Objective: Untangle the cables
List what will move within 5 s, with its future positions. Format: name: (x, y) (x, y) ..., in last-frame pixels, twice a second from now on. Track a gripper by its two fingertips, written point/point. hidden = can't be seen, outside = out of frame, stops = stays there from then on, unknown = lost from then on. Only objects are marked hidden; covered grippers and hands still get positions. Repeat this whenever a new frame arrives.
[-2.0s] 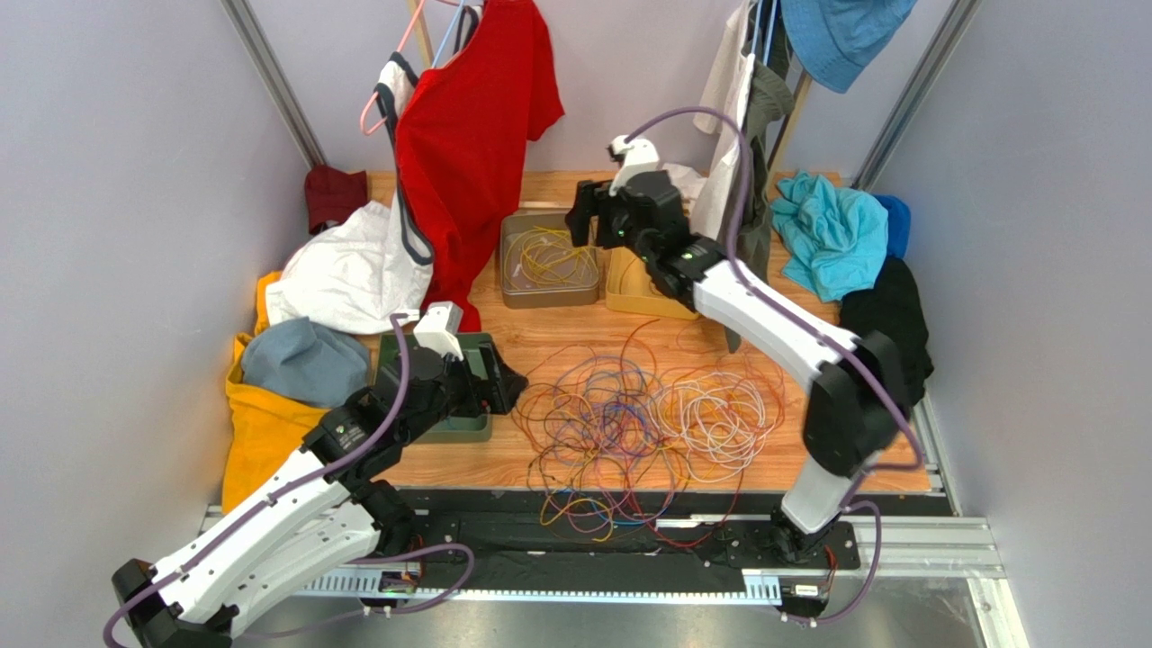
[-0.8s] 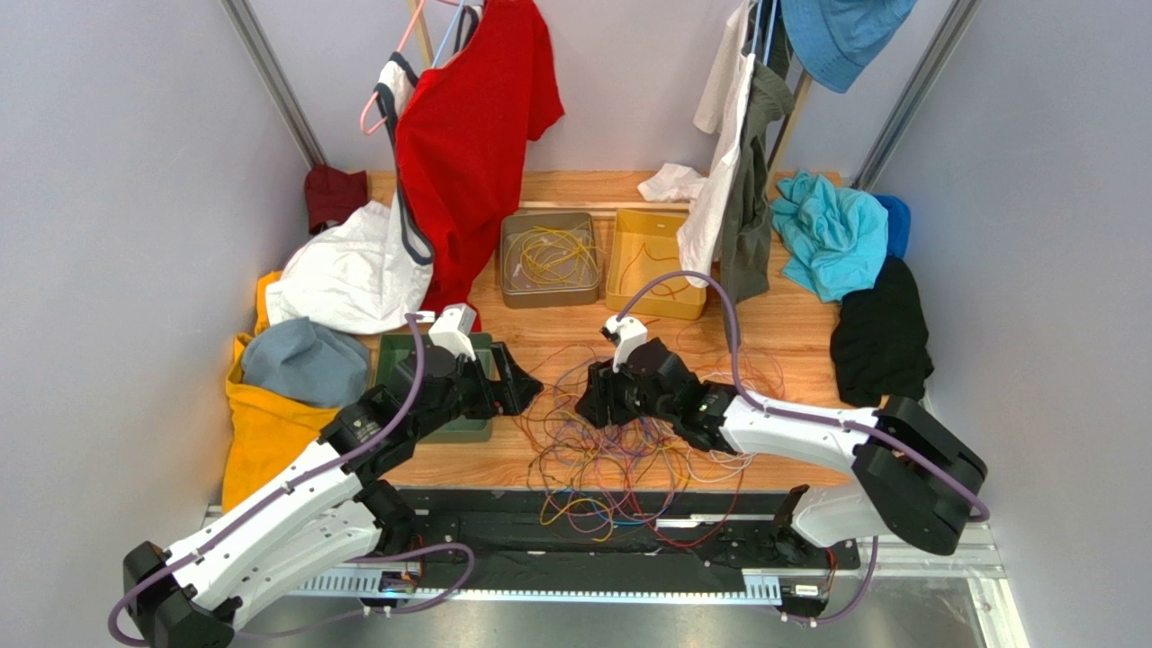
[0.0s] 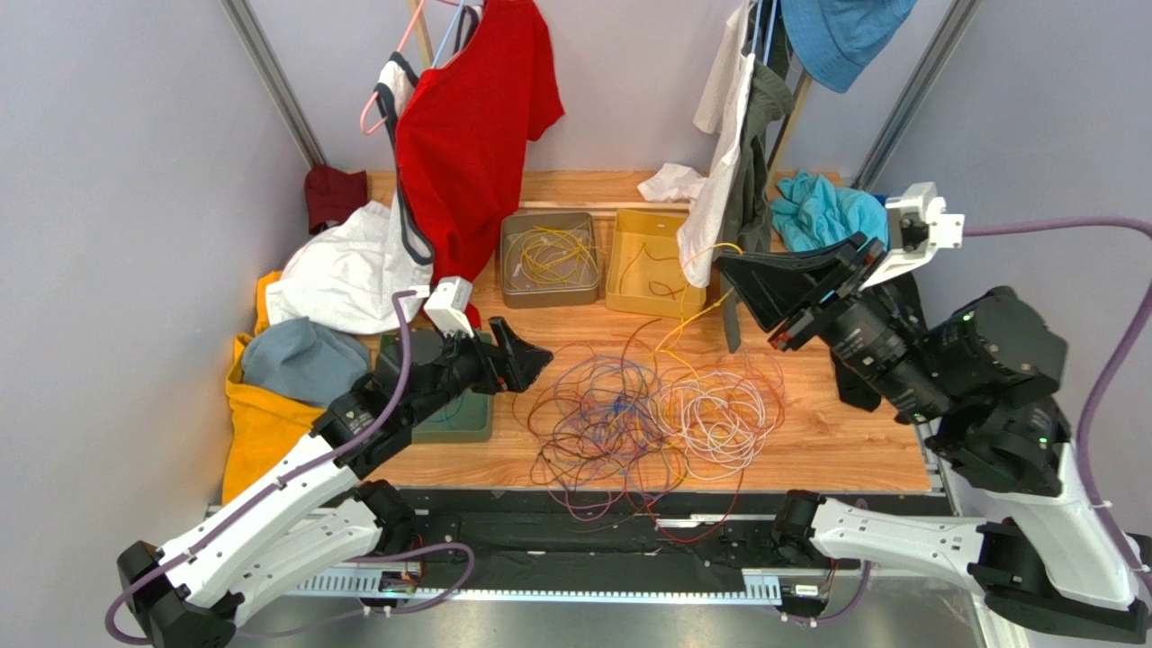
yellow cable: (684, 342) (687, 337) (679, 337) (683, 341) (613, 299) (566, 280) (569, 245) (562, 213) (556, 200) (553, 221) (548, 246)
robot's left gripper: (510, 351)/(549, 353) (559, 329)/(583, 347) (614, 379)/(629, 419) (640, 397)/(640, 397) (578, 253)/(578, 253) (582, 236)/(582, 236) (554, 159)/(554, 159) (542, 99)/(542, 99) (540, 96)/(540, 96) (531, 133)/(531, 133) (501, 170)/(501, 170)
robot's right gripper: (717, 253)/(717, 253) (723, 226)/(723, 226) (707, 224)/(707, 224) (710, 247)/(710, 247) (688, 365)/(705, 349) (677, 384)/(696, 371) (685, 391)/(704, 378) (692, 386)/(712, 374) (683, 391)/(704, 378) (680, 393)/(701, 380) (684, 402)/(704, 390)

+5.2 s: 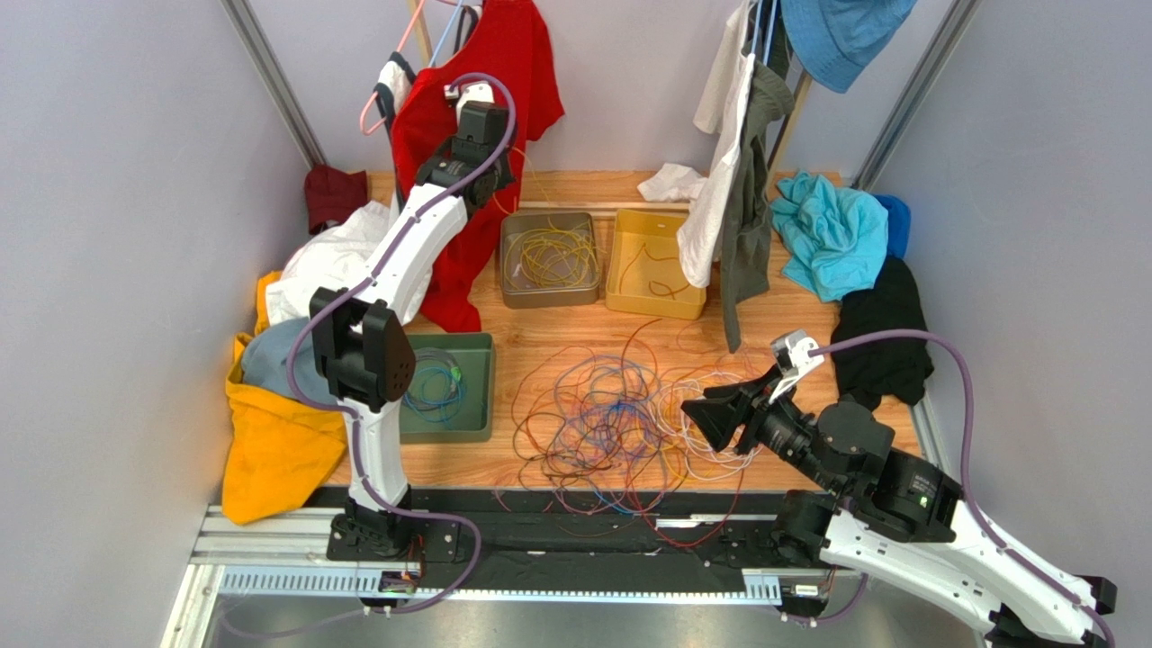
yellow cable: (545, 248) (545, 250) (550, 257) (551, 259) (551, 259) (551, 259) (551, 259) (551, 259) (551, 310) stops
grey tray: (549, 259) (549, 259) (549, 259) (549, 259) (549, 259) (549, 259) (549, 259) (549, 259) (552, 311) stops
robot's left gripper: (489, 173)/(489, 173) (479, 176)/(479, 176) (521, 220)/(525, 219) (498, 217)/(542, 211) (555, 300)/(592, 303) (536, 306)/(579, 307) (537, 147)/(537, 147) (549, 183)/(549, 183) (538, 250)/(538, 250) (530, 200)/(534, 199) (567, 333)/(567, 333)
robot's right gripper: (684, 402)/(703, 391) (682, 405)/(701, 394) (680, 406)/(699, 394) (679, 406)/(698, 395) (672, 416)/(690, 407) (656, 422)/(674, 415) (648, 421)/(666, 414) stops

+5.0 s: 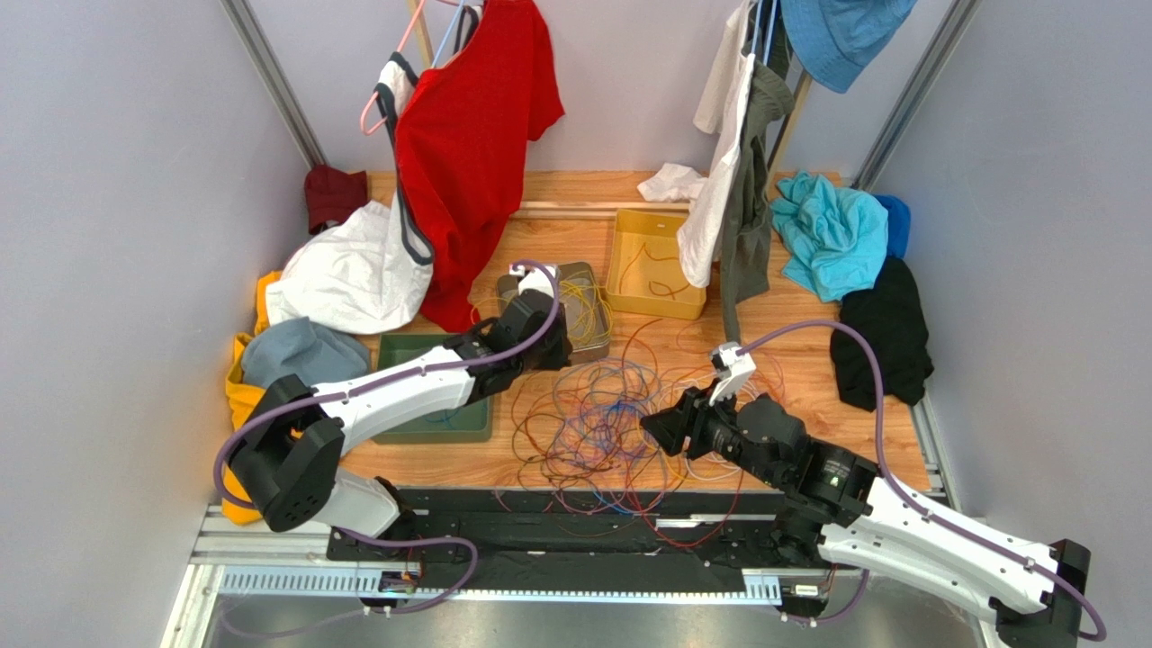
yellow cable: (551, 313) (551, 313) (544, 275) (542, 261) stops
blue cable: (608, 425) (608, 425) (608, 425) (602, 425) (596, 428) (596, 428) (604, 409) (621, 371) (603, 403) (608, 375) (607, 366)
grey tray: (553, 315) (553, 315) (549, 277) (547, 263) stops
tangle of red, purple and black cables: (610, 434) (610, 434) (610, 434) (603, 436) (601, 437) (601, 437) (602, 435) (605, 436) (605, 460) stops
robot's left gripper: (568, 345)/(568, 345) (558, 368)/(558, 368) (559, 310)/(559, 310) (536, 318)/(572, 313) (497, 358)/(540, 352) (485, 370)/(526, 363) (481, 366)/(519, 360) (506, 351)/(538, 353) (505, 358)/(538, 362) (566, 389)/(592, 418) (616, 366)/(642, 400)
robot's right gripper: (642, 419)/(658, 413) (648, 421)/(663, 415) (654, 422)/(672, 416) (626, 425)/(658, 415) (594, 387)/(623, 378) (608, 376)/(614, 375) (611, 330)/(611, 330) (687, 255)/(687, 255) (635, 346)/(635, 346) (635, 305)/(635, 305) (626, 298)/(626, 298)

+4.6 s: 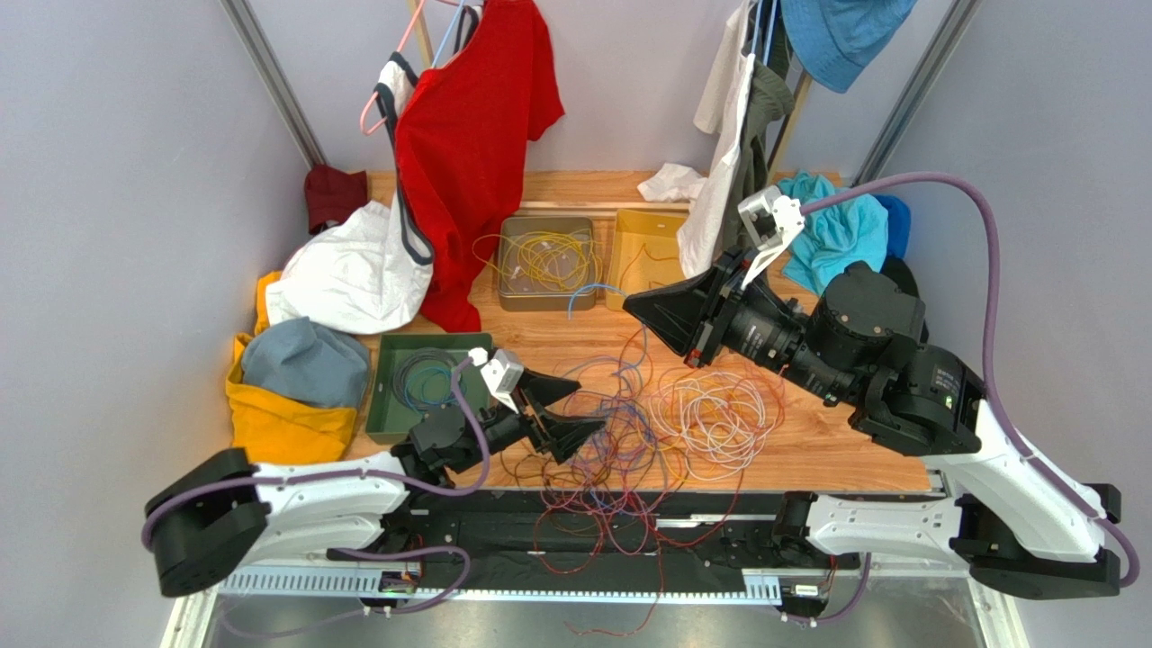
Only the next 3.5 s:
blue cable: (608, 369) (606, 368) (598, 396) (535, 264) (513, 303) (430, 378) (430, 386) (430, 389)
robot's left gripper: (579, 383)/(604, 416) (625, 366)/(649, 395) (603, 340)/(603, 340) (520, 208)/(520, 208) (496, 280)/(496, 280) (416, 343)/(416, 343) (413, 370)/(414, 369) (392, 375)/(436, 359)
robot's right gripper: (629, 297)/(629, 297) (633, 301)/(633, 301) (686, 329)/(698, 315) (652, 396)/(675, 383) (647, 408)/(666, 398) (654, 417)/(672, 408) stops

